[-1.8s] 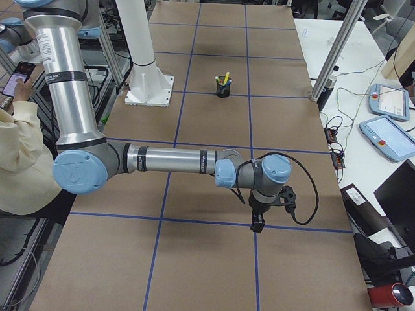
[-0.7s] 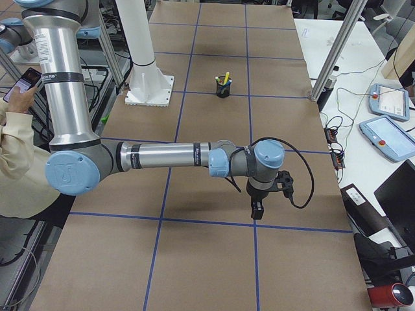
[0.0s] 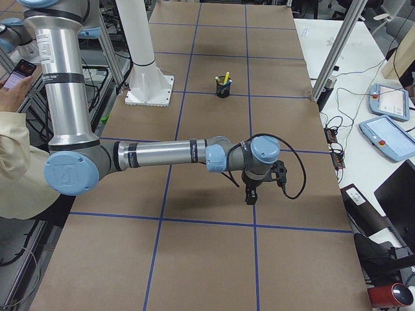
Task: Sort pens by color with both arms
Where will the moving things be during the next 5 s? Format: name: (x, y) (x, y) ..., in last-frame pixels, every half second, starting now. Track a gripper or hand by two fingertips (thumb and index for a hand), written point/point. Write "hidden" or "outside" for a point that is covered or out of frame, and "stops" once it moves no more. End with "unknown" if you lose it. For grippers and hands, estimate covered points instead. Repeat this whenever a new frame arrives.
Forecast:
smartphone: (18, 76) (15, 71) (14, 69) (14, 69) (15, 69) (17, 70) (18, 72) (18, 74) (18, 77) stops
person's hand: (8, 78)/(30, 77) (6, 81)/(28, 71) (6, 82)/(27, 68) (6, 83)/(27, 69) (7, 84)/(28, 70) (8, 85)/(29, 71) (9, 87)/(30, 74) (9, 87)/(29, 76) (14, 86)/(31, 80) stops
robot's right gripper: (246, 179)/(248, 200) (248, 154)/(251, 172) (250, 122)/(253, 137) (244, 104)/(245, 117) (237, 92)/(237, 104) (234, 81)/(233, 92) (231, 75)/(230, 86) (231, 75)/(230, 84) (231, 76)/(230, 84) stops

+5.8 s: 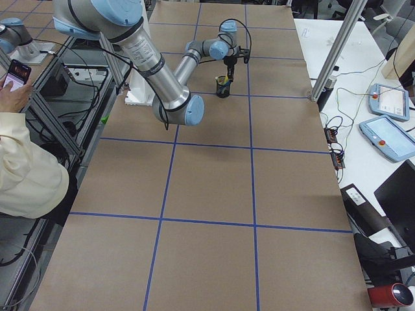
blue pen: (224, 87) (228, 80) (233, 77) (237, 83) (236, 93) (233, 99) (234, 101) stops
person's hand: (11, 82)/(30, 80) (7, 87)/(30, 78) (7, 88)/(30, 76) (8, 89)/(30, 75) (7, 91)/(29, 74) stops
robot's left gripper: outside/(245, 2) outside/(246, 2) outside/(245, 2) outside/(245, 2) outside/(245, 2) outside/(245, 2) outside/(245, 2) outside/(245, 2) outside/(252, 1) (257, 2)/(259, 9) (254, 11)/(258, 19)
robot's right gripper: (232, 80)/(231, 82) (235, 74)/(235, 76) (243, 68)/(243, 70) (247, 77)/(247, 79) (245, 89)/(245, 91) (242, 94)/(242, 96) (242, 95)/(242, 97) (243, 90)/(243, 98) (248, 98)/(248, 109) (252, 120)/(254, 133) (249, 141)/(255, 155)

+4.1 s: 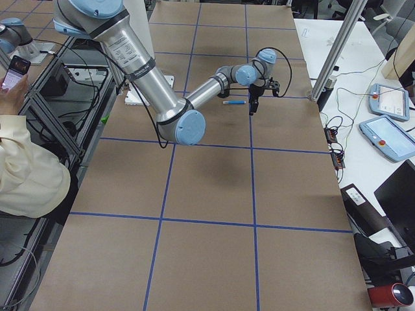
robot's left gripper: outside/(254, 2) (257, 4)/(259, 11) (252, 15)/(257, 23) (243, 33)/(249, 41) (236, 53)/(243, 62) (231, 69)/(239, 78) (229, 75)/(236, 84) (228, 77)/(233, 85) (226, 79)/(230, 87) stops
robot's right gripper: (250, 104)/(250, 115) (252, 126)/(255, 140) (248, 146)/(254, 161) (243, 165)/(251, 182) (237, 176)/(247, 193) (232, 183)/(242, 202) stops

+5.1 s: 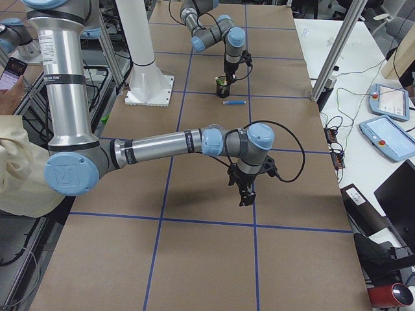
white marker with red cap: (221, 86) (222, 86) (223, 86) (226, 78) (229, 71) (235, 66) (243, 70) (254, 72) (255, 77) (254, 82) (253, 85)
smartphone: (12, 76) (12, 77) (13, 78) (15, 80) (17, 81) (15, 76) (12, 73) (11, 71) (10, 70) (9, 68) (8, 67)
person's hand: (3, 92)/(23, 77) (7, 89)/(25, 79) (11, 87)/(28, 82) (13, 84)/(32, 84) (15, 81)/(35, 86) (12, 77)/(32, 82) (9, 75)/(30, 80) (6, 73)/(27, 79) (6, 71)/(26, 77) (5, 69)/(25, 75) (5, 68)/(22, 72)
robot's left gripper: (227, 80)/(229, 85) (227, 80)/(228, 83) (226, 78)/(227, 80) (227, 70)/(228, 72) (235, 61)/(236, 63) (241, 55)/(242, 58) (249, 61)/(251, 63) (263, 63)/(265, 64) (270, 67)/(272, 68) (257, 74)/(258, 75) (249, 77)/(250, 78)

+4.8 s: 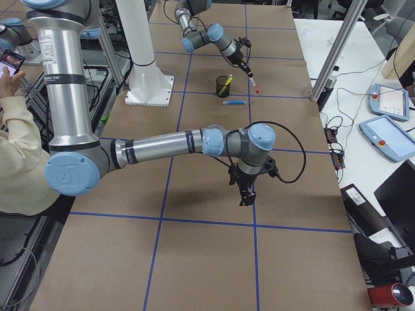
white marker with red cap: (254, 85) (253, 86) (253, 88) (253, 89) hidden hidden hidden hidden hidden (247, 98) (247, 98)
smartphone: (8, 67) (6, 65) (4, 63) (3, 60) (6, 57) (10, 54) (12, 50) (8, 42) (4, 33) (0, 26) hidden
person's hand: (5, 68)/(24, 73) (4, 69)/(20, 70) (2, 69)/(15, 67) (3, 68)/(13, 63) (9, 62)/(19, 61) (16, 56)/(25, 58) (19, 50)/(28, 54) (13, 45)/(21, 46) (7, 40)/(13, 37) (1, 36)/(7, 30) outside
robot's left gripper: (251, 75)/(252, 76) (248, 78)/(249, 80) (251, 79)/(252, 80) (250, 79)/(252, 81) (248, 73)/(252, 78) (240, 53)/(242, 60) (236, 35)/(237, 44) (241, 13)/(240, 23) outside/(245, 7) outside outside
robot's right gripper: (231, 186)/(241, 205) (231, 186)/(241, 205) (231, 186)/(241, 205) (231, 186)/(241, 205) (233, 184)/(242, 203) (246, 166)/(254, 185) (258, 142)/(265, 160) (257, 122)/(260, 138) (248, 110)/(250, 124) (239, 99)/(239, 111) (232, 89)/(232, 100)

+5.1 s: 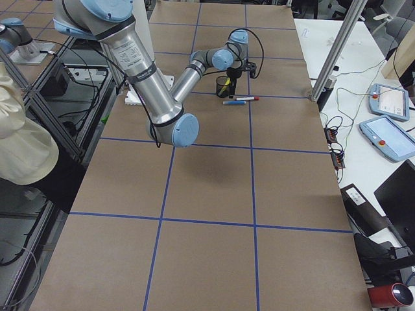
robot's right gripper: (231, 87)/(230, 98) (226, 82)/(224, 92) (226, 77)/(225, 87) (227, 77)/(225, 87) (228, 79)/(226, 88) (229, 78)/(227, 87) (229, 75)/(228, 84) (229, 73)/(227, 82) (231, 72)/(230, 81) (231, 74)/(230, 82) (232, 76)/(231, 83)

